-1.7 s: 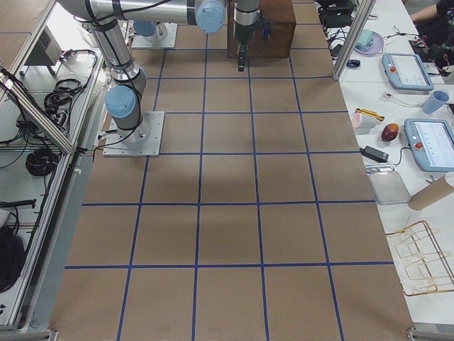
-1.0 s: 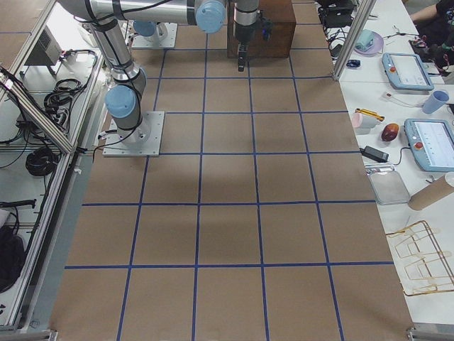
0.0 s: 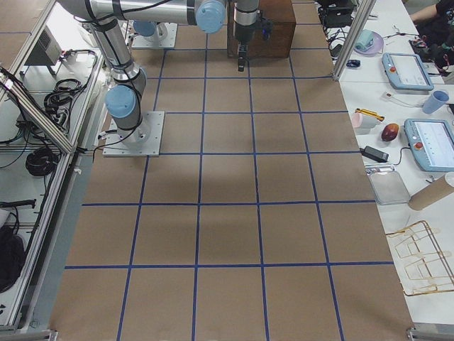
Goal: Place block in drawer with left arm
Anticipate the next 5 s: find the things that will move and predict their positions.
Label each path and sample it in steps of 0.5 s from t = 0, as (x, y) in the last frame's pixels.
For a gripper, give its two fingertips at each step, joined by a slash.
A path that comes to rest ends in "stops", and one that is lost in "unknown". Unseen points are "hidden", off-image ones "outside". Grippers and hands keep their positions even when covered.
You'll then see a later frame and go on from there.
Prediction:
robot's left gripper: outside outside outside outside outside outside outside outside (247, 1)/(250, 3) stops

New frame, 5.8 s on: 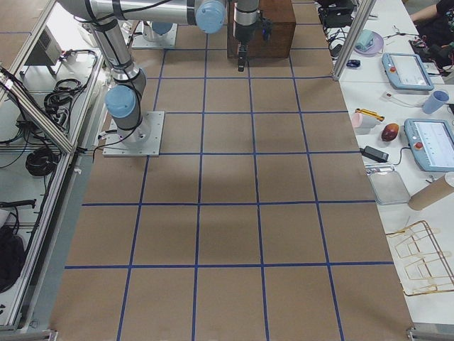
robot's left gripper: (247, 6)/(249, 8) (247, 6)/(249, 8) (247, 5)/(249, 7) (247, 4)/(248, 6) (246, 3)/(248, 5) (246, 2)/(247, 4) (246, 1)/(247, 3) (245, 0)/(247, 2) stops

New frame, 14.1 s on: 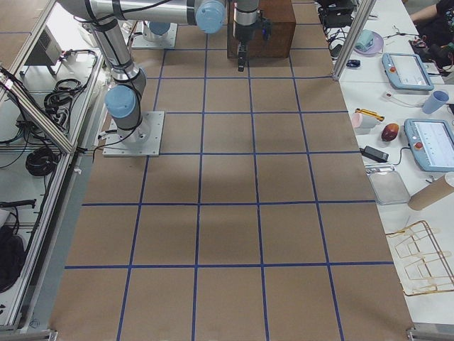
robot's left gripper: outside outside outside/(245, 1) outside outside outside outside outside outside outside outside

